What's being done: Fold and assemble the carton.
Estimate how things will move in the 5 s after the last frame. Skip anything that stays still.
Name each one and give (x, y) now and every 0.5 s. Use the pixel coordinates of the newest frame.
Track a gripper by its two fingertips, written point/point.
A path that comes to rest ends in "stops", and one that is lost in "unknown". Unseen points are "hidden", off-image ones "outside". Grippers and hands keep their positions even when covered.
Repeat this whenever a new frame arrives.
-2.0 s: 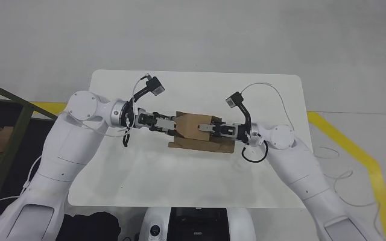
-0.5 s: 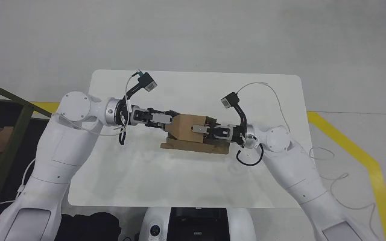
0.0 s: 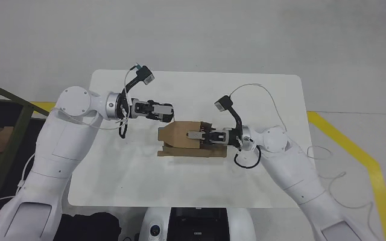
brown cardboard carton: (190, 139) (186, 141) (193, 132) (199, 123) (202, 117) (202, 111) (203, 111) (208, 118) (210, 125) stops
robot's left gripper: (173, 114)/(172, 111) (178, 115)/(178, 114) (174, 112)/(173, 115) (179, 123)/(178, 127) (185, 130)/(185, 137) (189, 131)/(190, 138) (188, 129)/(189, 136) (168, 117)/(164, 118) (161, 106)/(158, 116) (161, 102)/(159, 116) (157, 86)/(160, 112)
robot's right gripper: (187, 134)/(187, 134) (182, 137)/(182, 137) (191, 126)/(191, 126) (199, 115)/(199, 115) (202, 108)/(202, 108) (196, 111)/(196, 111) (197, 110)/(197, 110) (208, 113)/(208, 113) (209, 123)/(209, 123) stops

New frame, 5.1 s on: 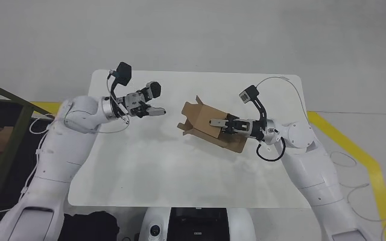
brown cardboard carton: (211, 125) (211, 125) (211, 125) (211, 125) (211, 125) (211, 126) (209, 127) (208, 129) (207, 131) (207, 132) (206, 134)
robot's left gripper: (160, 87)/(165, 113) (160, 83)/(169, 116) (155, 86)/(164, 122) (155, 86)/(166, 121) (168, 111)/(170, 151) (181, 120)/(176, 159) (190, 122)/(182, 162) (194, 123)/(183, 163) (195, 122)/(184, 163) (194, 120)/(184, 161) (195, 124)/(187, 157)
robot's right gripper: (209, 122)/(209, 122) (209, 122)/(209, 122) (209, 122)/(209, 122) (209, 122)/(209, 122) (209, 122)/(209, 122) (208, 122)/(208, 122) (207, 123)/(207, 123) (204, 128)/(204, 128) (203, 129)/(203, 129) stops

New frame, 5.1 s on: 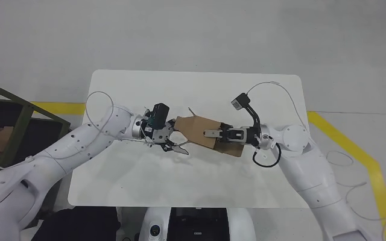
brown cardboard carton: (206, 135) (207, 137) (208, 141) (208, 144) (207, 145) (207, 145) (207, 145) (209, 143) (208, 145) (206, 147) (205, 147)
robot's left gripper: (195, 125)/(188, 156) (194, 128)/(187, 157) (194, 136)/(189, 154) (195, 135)/(189, 156) (193, 134)/(189, 149) (196, 136)/(191, 153) (196, 137)/(190, 156) (193, 123)/(185, 156) (178, 107)/(174, 147) (176, 94)/(178, 118) (183, 102)/(185, 122)
robot's right gripper: (204, 133)/(204, 133) (205, 136)/(205, 136) (206, 141)/(206, 141) (206, 145)/(206, 145) (205, 147)/(205, 147) (204, 146)/(204, 146) (204, 145)/(204, 145) (206, 144)/(206, 144) (207, 144)/(207, 144) (203, 149)/(203, 149) (203, 147)/(203, 147)

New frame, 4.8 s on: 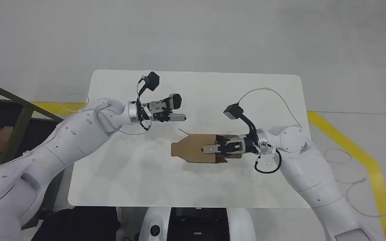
brown cardboard carton: (204, 148) (206, 144) (206, 143) (205, 145) (204, 145) (205, 144) (208, 140) (211, 136) (208, 138) (209, 137) (213, 134)
robot's left gripper: (181, 99)/(185, 119) (184, 106)/(185, 126) (189, 114)/(188, 140) (193, 114)/(191, 141) (194, 113)/(193, 141) (193, 112)/(193, 140) (186, 107)/(187, 134) (186, 115)/(185, 145) (191, 113)/(191, 142) (186, 108)/(187, 137) (174, 102)/(175, 131)
robot's right gripper: (202, 150)/(202, 150) (204, 144)/(204, 144) (204, 144)/(204, 144) (203, 146)/(203, 146) (202, 146)/(202, 146) (202, 147)/(202, 147) (209, 137)/(209, 137) (211, 133)/(211, 133) (203, 140)/(203, 139) (208, 135)/(208, 135) (211, 129)/(211, 129)

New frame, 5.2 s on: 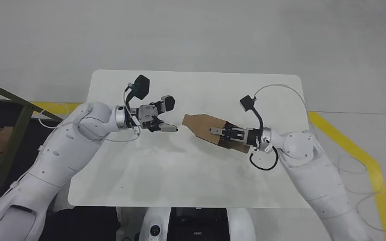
brown cardboard carton: (215, 132) (211, 133) (212, 133) (211, 135) (210, 138) (208, 138) (207, 138) (206, 138) (205, 138) stops
robot's left gripper: (174, 101)/(177, 131) (178, 97)/(188, 125) (179, 97)/(186, 125) (181, 99)/(185, 125) (187, 102)/(189, 128) (190, 106)/(188, 132) (193, 107)/(189, 134) (186, 99)/(184, 126) (177, 93)/(181, 128) (169, 101)/(173, 138) (162, 105)/(165, 142)
robot's right gripper: (209, 129)/(210, 129) (204, 130)/(204, 130) (205, 130)/(205, 130) (204, 134)/(204, 134) (201, 138)/(201, 137) (200, 136)/(199, 136) (199, 136)/(199, 136) (202, 134)/(202, 134) (201, 138)/(201, 138) (194, 137)/(194, 137) (190, 135)/(193, 138)

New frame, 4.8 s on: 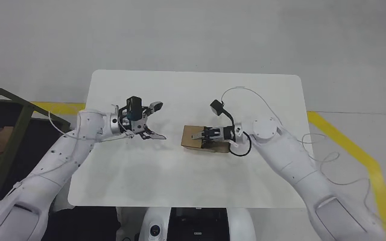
robot's left gripper: (162, 103)/(166, 140) (165, 107)/(167, 145) (171, 112)/(173, 149) (174, 111)/(178, 147) (178, 120)/(181, 156) (181, 119)/(185, 154) (184, 122)/(186, 156) (187, 123)/(188, 156) (188, 125)/(189, 155) stops
robot's right gripper: (191, 136)/(192, 136) (193, 131)/(201, 138) (207, 133)/(213, 137) (215, 136)/(219, 134) (215, 140)/(220, 136) (209, 154)/(215, 150) (208, 157)/(208, 157) (210, 158)/(210, 158) (213, 154)/(213, 154) (211, 151)/(211, 151) (208, 145)/(208, 145)

